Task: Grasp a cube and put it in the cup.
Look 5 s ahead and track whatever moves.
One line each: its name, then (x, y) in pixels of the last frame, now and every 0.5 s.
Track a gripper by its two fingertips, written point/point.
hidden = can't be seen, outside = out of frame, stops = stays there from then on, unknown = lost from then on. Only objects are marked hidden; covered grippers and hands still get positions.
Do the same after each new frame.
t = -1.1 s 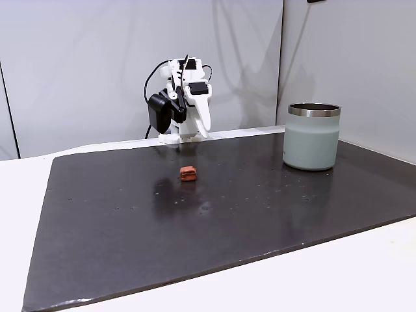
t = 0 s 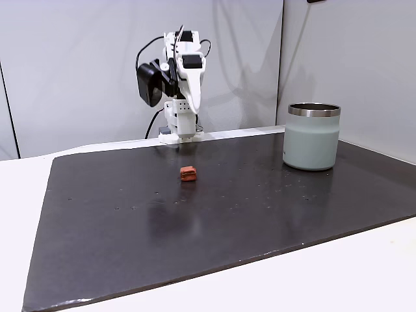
small red-orange cube: (188, 174) (188, 174) (188, 174) (188, 174) (188, 174) (188, 174) (188, 174) (188, 174) (186, 173) (184, 156) (188, 118)
white robot gripper: (195, 114)/(197, 112) (186, 109)/(187, 108) (180, 120)/(182, 119) (180, 130)/(184, 128) (179, 135)/(189, 132) (180, 152)/(191, 152) (181, 164)/(192, 168) (184, 171)/(197, 176) (183, 172)/(194, 178) (183, 156)/(191, 161) (187, 118)/(196, 122)

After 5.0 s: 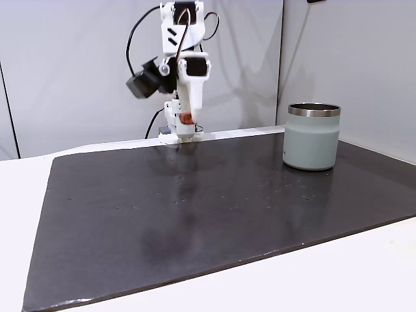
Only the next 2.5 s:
small red-orange cube: (188, 118) (215, 98) (250, 87) (294, 89) (315, 92) hidden
white robot gripper: (187, 118)/(196, 122) (214, 98)/(225, 101) (247, 87)/(260, 89) (288, 90)/(306, 90) (310, 94)/(325, 94) (308, 100)/(335, 95)

